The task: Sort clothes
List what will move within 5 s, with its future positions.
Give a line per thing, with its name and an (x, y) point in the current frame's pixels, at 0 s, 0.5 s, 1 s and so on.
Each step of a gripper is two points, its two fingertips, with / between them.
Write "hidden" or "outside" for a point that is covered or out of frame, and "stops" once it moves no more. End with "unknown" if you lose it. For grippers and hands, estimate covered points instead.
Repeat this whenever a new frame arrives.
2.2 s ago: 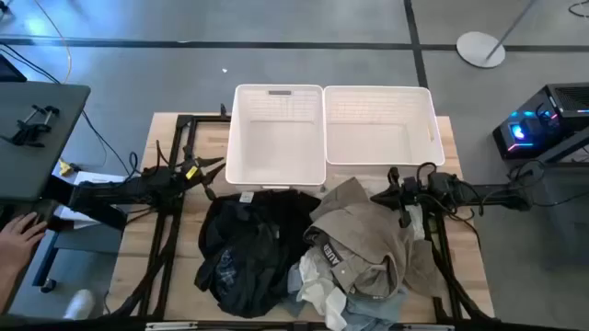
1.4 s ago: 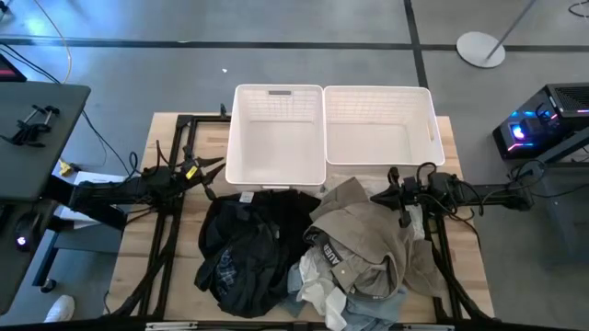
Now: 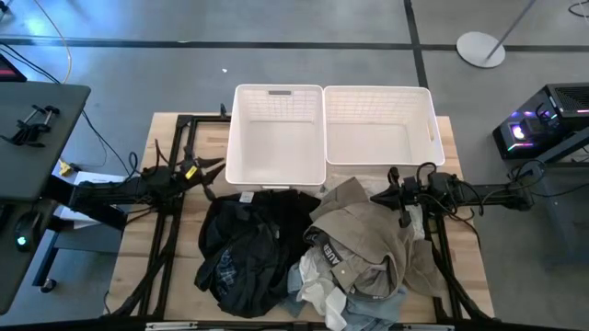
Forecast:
dark gray garment: (252, 261) (252, 261) (252, 261) (252, 261) (252, 261) (252, 261) (252, 261) (251, 261) (248, 248) (247, 196) (263, 126)
robot's left gripper: (225, 159)/(227, 164) (212, 159)/(212, 164) (244, 168)/(245, 173) (255, 188)/(255, 194) (262, 205)/(262, 211) (270, 241)/(266, 257) (272, 252)/(266, 275) (263, 262)/(261, 268) (262, 246)/(262, 246) (246, 150)/(246, 150) (253, 70)/(253, 70)

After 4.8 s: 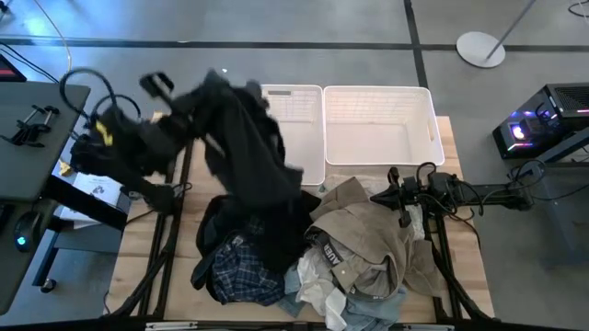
dark gray garment: (245, 140) (276, 131) (283, 151) stops
black garment: (283, 223) (283, 223) (283, 223) (283, 223) (283, 223) (283, 223) (283, 223) (283, 223) (283, 223) (282, 204) (282, 170)
robot's left gripper: (222, 81)/(223, 82) (282, 93)/(282, 94) (305, 141)/(306, 144) (302, 146)/(307, 157) (299, 158)/(301, 171) (258, 179)/(261, 190) (266, 248)/(264, 256) (292, 250)/(286, 269) (287, 234)/(284, 250) (285, 236)/(285, 237) (276, 207)/(276, 207)

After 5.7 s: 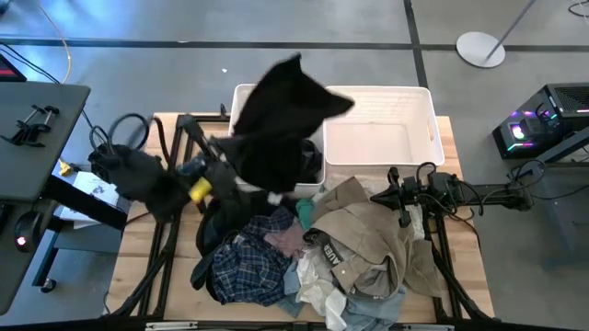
black garment: (282, 124) (279, 140) (277, 156) stops
robot's left gripper: (257, 128)/(257, 129) (268, 85)/(268, 86) (273, 139)/(273, 139) (274, 138)/(274, 138) (273, 144)/(273, 144) (273, 141)/(277, 149) (276, 120)/(284, 133) (291, 158)/(293, 172) (267, 251)/(266, 259) (264, 266)/(262, 280) (263, 269)/(256, 286)

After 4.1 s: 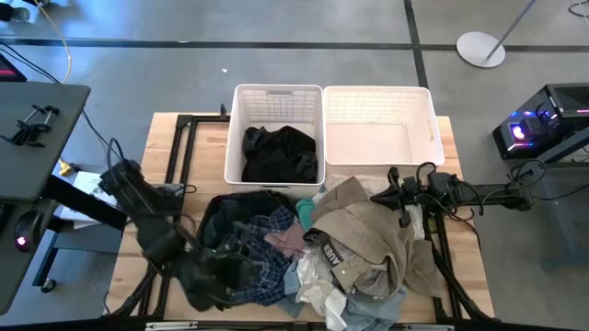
blue plaid garment: (251, 261) (251, 261) (251, 261) (248, 259) (248, 252) (255, 215) (264, 170) (273, 126) (275, 133) (274, 145) (274, 144)
robot's left gripper: (266, 259)/(265, 265) (262, 269)/(258, 287) (260, 267)/(254, 284) (249, 258)/(245, 269) (249, 259)/(249, 259) (238, 214)/(238, 214) (198, 100)/(198, 100) (273, 92)/(273, 92) (278, 124)/(278, 124) (277, 150)/(277, 150) (278, 144)/(280, 150)

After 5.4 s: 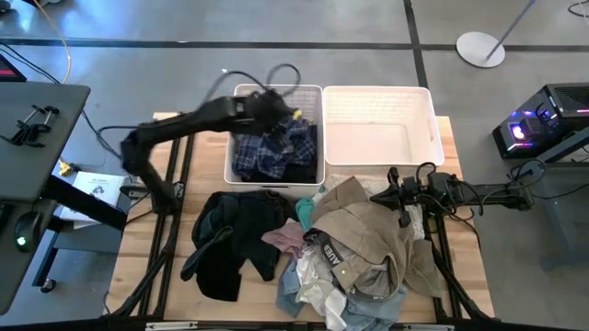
khaki shorts: (370, 243) (370, 243) (370, 243) (370, 243) (370, 243) (370, 243) (370, 243) (370, 243) (370, 243) (367, 253) (352, 196)
robot's left gripper: (275, 115)/(283, 127) (266, 171)/(271, 186) (262, 232)/(265, 247) (244, 273)/(244, 289) (232, 233)/(236, 247) (238, 254)/(241, 267) (278, 244)/(277, 257) (282, 239)/(280, 253) (270, 247)/(270, 261) stops
robot's right gripper: (370, 199)/(370, 199) (370, 199)/(370, 199) (370, 199)/(370, 199) (370, 199)/(370, 199) (370, 199)/(370, 199) (370, 199)/(370, 199) (423, 171)/(423, 171) (360, 219)/(354, 209) (355, 234)/(356, 215) (340, 241)/(340, 240) (368, 165)/(368, 164)

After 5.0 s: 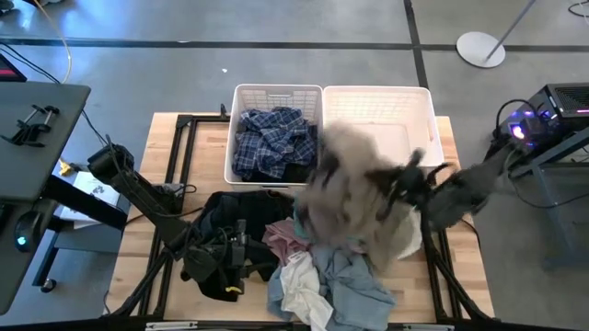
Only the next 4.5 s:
khaki shorts: (352, 196) (410, 77) (375, 125) (380, 146) stops
large white garment: (372, 215) (372, 215) (372, 215) (372, 215) (372, 215) (372, 215) (372, 215) (367, 210) (370, 175) (387, 134)
robot's right gripper: (368, 165)/(368, 164) (431, 43)/(431, 43) (393, 112)/(393, 112) (371, 147)/(372, 147) (372, 132)/(384, 123) (371, 186)/(375, 170) (371, 216)/(376, 203) (357, 216)/(357, 215) (374, 140)/(374, 140) (484, 19)/(485, 18)

